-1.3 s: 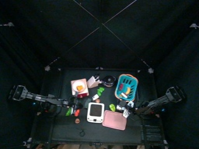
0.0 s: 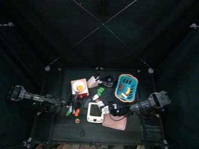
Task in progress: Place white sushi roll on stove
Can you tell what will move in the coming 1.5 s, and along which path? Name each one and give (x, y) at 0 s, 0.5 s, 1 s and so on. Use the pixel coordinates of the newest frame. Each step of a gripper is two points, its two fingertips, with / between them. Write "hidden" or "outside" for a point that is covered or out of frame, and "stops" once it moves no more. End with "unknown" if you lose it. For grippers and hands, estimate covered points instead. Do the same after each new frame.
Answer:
right gripper: (103, 113)/(98, 104) (97, 115)/(95, 106) (94, 115)/(95, 106) (93, 115)/(95, 107)

